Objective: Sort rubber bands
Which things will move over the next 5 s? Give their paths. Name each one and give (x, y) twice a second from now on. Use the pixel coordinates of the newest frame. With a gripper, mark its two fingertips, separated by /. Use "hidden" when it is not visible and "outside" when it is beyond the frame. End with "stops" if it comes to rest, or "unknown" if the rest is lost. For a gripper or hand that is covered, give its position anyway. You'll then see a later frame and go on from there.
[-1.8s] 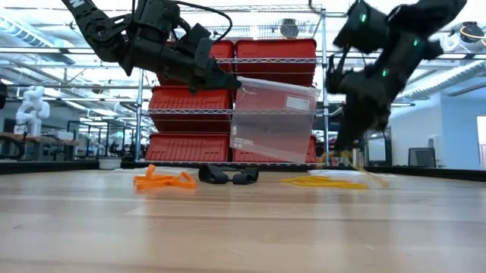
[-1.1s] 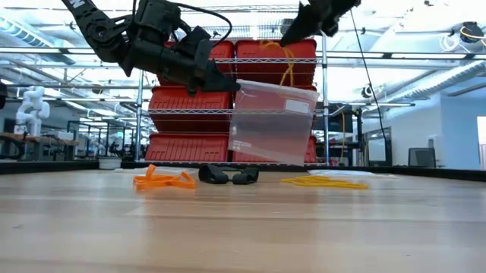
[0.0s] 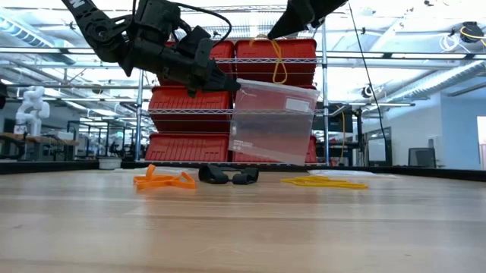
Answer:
clear plastic zip bag: (273, 121) (273, 121) (273, 121) (273, 121) (269, 125) (270, 125) (261, 132) stops
yellow rubber band: (273, 58) (270, 64) (274, 91) (283, 106) (283, 114) (275, 130) (266, 136) stops
yellow rubber band: (322, 180) (322, 180) (322, 180) (322, 180) (322, 180) (322, 180) (322, 180) (322, 180) (320, 180) (295, 131) (270, 82)
robot's left gripper: (240, 87)/(240, 87) (240, 87)/(240, 87) (240, 87)/(240, 87) (240, 87)/(240, 87) (240, 88)/(240, 88) (239, 91)/(239, 91) (231, 99)/(231, 99) stops
robot's right gripper: (268, 36)/(268, 36) (263, 45)/(263, 45) (267, 70)/(267, 70) (274, 87)/(274, 87) (279, 94)/(280, 95) (293, 78)/(293, 81) (321, 143)/(322, 145) (318, 177)/(321, 177) (320, 182)/(320, 181) (291, 121)/(291, 121) (268, 66)/(268, 66)

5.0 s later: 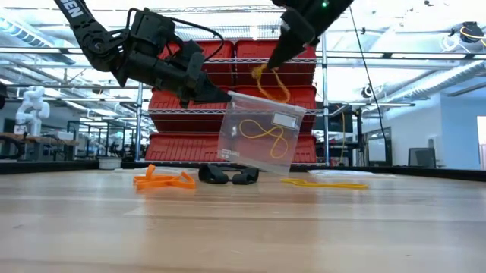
yellow rubber band: (266, 136) (269, 131) (268, 132) (270, 126) (267, 129) (263, 131) (261, 134) (266, 135) (269, 137) (268, 139) (267, 140)
yellow rubber band: (270, 82) (264, 72) (266, 75) (267, 77) (267, 83) (267, 90) (266, 92) (267, 90) (267, 88) (265, 90) (262, 93)
robot's left gripper: (231, 99)/(231, 99) (232, 95)/(232, 95) (232, 93)/(232, 93) (233, 89)/(233, 89) (233, 90)/(233, 90) (233, 90)/(233, 90) (234, 89)/(234, 89) (235, 87)/(235, 87) (234, 90)/(234, 90) stops
robot's right gripper: (268, 66)/(268, 66) (266, 56)/(266, 56) (267, 59)/(267, 59) (266, 63)/(266, 63) (268, 65)/(268, 65) (266, 75)/(266, 75) (262, 94)/(262, 94) (258, 98)/(259, 98) (258, 76)/(260, 78) (261, 82)/(261, 83) (258, 92)/(258, 92)

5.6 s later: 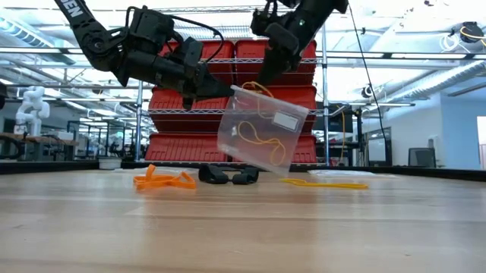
clear plastic zip bag: (262, 130) (261, 130) (260, 130) (258, 131) (255, 132) (238, 132) (231, 132) (233, 132) (235, 130) stops
yellow rubber band: (264, 142) (263, 142) (262, 142) (260, 144) (256, 147) (238, 148) (231, 149) (233, 148) (236, 146) stops
yellow rubber band: (259, 97) (260, 99) (261, 100) (264, 123) (267, 161) (267, 172) (267, 173) (279, 163) (293, 151) (278, 105) (250, 87)
robot's left gripper: (233, 94)/(233, 94) (233, 94)/(233, 94) (233, 94)/(233, 94) (233, 95)/(233, 95) (230, 98)/(230, 98) (210, 97)/(210, 97) (209, 100)/(209, 100) (209, 100)/(209, 100) (210, 97)/(210, 97) stops
robot's right gripper: (256, 90)/(256, 90) (255, 100)/(255, 100) (264, 96)/(264, 96) (267, 88)/(269, 89) (281, 107)/(281, 108) (276, 148)/(278, 148) (266, 175)/(273, 173) (266, 184)/(269, 184) (288, 162)/(288, 162) (278, 89)/(278, 89) (247, 87)/(247, 87)

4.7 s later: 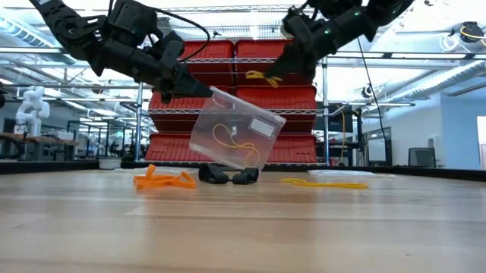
clear plastic zip bag: (236, 130) (236, 130) (220, 128) (232, 126) (244, 128) (247, 128) (247, 127) (246, 126) (250, 120) (253, 123) (254, 128)
yellow rubber band: (238, 145) (238, 144) (216, 144) (232, 142) (245, 142) (247, 142) (247, 141) (249, 140) (256, 140) (258, 144) (258, 149)
yellow rubber band: (264, 77) (240, 93) (233, 116) (248, 112) (256, 121) (260, 124) (261, 123) (262, 122) (262, 130) (262, 143) (261, 154)
robot's left gripper: (212, 95)/(212, 95) (212, 94)/(212, 94) (213, 92)/(213, 92) (215, 89)/(215, 89) (226, 93)/(226, 93) (227, 91)/(227, 91) (227, 90)/(227, 90) (228, 89)/(228, 89) (228, 86)/(228, 86) (231, 79)/(231, 79) (228, 91)/(228, 91)
robot's right gripper: (262, 75)/(262, 75) (239, 94)/(239, 94) (235, 121)/(235, 121) (242, 105)/(246, 107) (251, 97)/(254, 100) (267, 87)/(268, 90) (309, 104)/(310, 107) (293, 120)/(296, 121) (285, 102)/(286, 102) (286, 93)/(286, 93) (306, 103)/(306, 104)

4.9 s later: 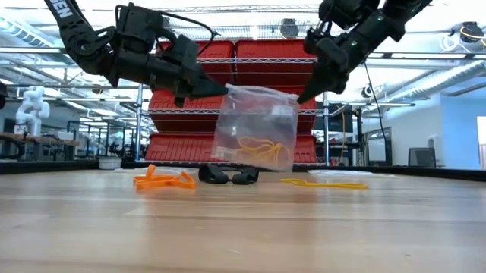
yellow rubber band: (325, 184) (325, 184) (325, 184) (326, 184) (329, 184) (334, 185) (339, 186) stops
robot's right gripper: (299, 102)/(299, 103) (328, 105)/(326, 110) (297, 163)/(297, 163) (287, 168)/(287, 168) (295, 183)/(295, 183) (335, 192)/(335, 192) (354, 198)/(354, 198) (340, 165)/(338, 169) (326, 178)/(328, 181) (325, 201)/(327, 199) (324, 184)/(324, 184)

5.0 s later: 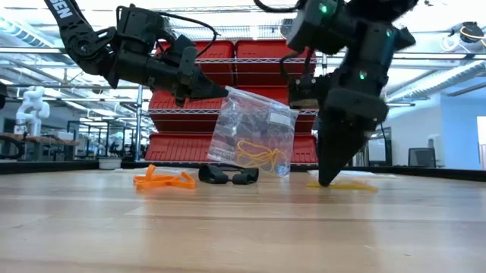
yellow rubber band: (342, 186) (298, 153) (263, 93) (258, 70) (265, 68) (267, 70) stops
robot's right gripper: (324, 184)/(324, 184) (283, 120)/(283, 120) (261, 54)/(261, 54) (260, 36)/(260, 36) (264, 35)/(264, 35) (266, 36)/(266, 36) stops

